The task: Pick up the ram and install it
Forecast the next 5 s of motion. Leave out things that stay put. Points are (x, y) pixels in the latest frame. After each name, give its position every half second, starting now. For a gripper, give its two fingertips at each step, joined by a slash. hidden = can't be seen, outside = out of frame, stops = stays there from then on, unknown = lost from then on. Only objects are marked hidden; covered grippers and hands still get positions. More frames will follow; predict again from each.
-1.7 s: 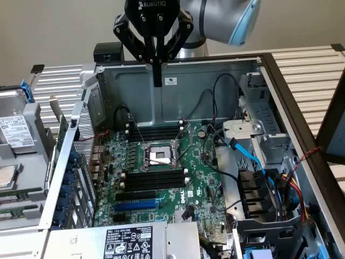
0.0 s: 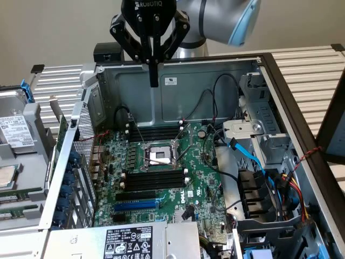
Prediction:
black two-finger gripper: (152, 86)/(156, 86) (140, 88)/(144, 88) (127, 90)/(132, 90) (115, 91)/(119, 91) (102, 92)/(106, 92) (89, 93)/(93, 93) (75, 95)/(79, 94) (62, 96)/(66, 96) (50, 99)/(54, 99) (36, 103)/(41, 102) (21, 108)/(29, 107)

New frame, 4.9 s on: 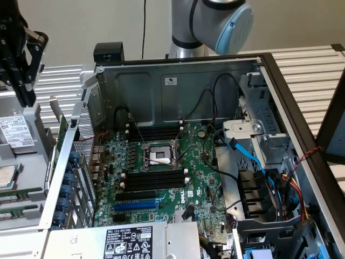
black two-finger gripper: (24, 107)/(31, 106) (11, 112)/(21, 111) (2, 116)/(10, 115) (0, 119)/(1, 118) outside outside outside outside outside outside outside

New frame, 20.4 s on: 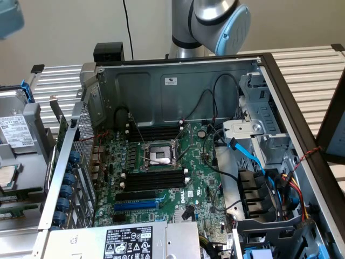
black two-finger gripper: (0, 205)/(3, 194) (1, 207)/(5, 197) (2, 210)/(7, 200) (3, 211)/(8, 202) (4, 212)/(8, 203) (4, 213)/(8, 204) stops

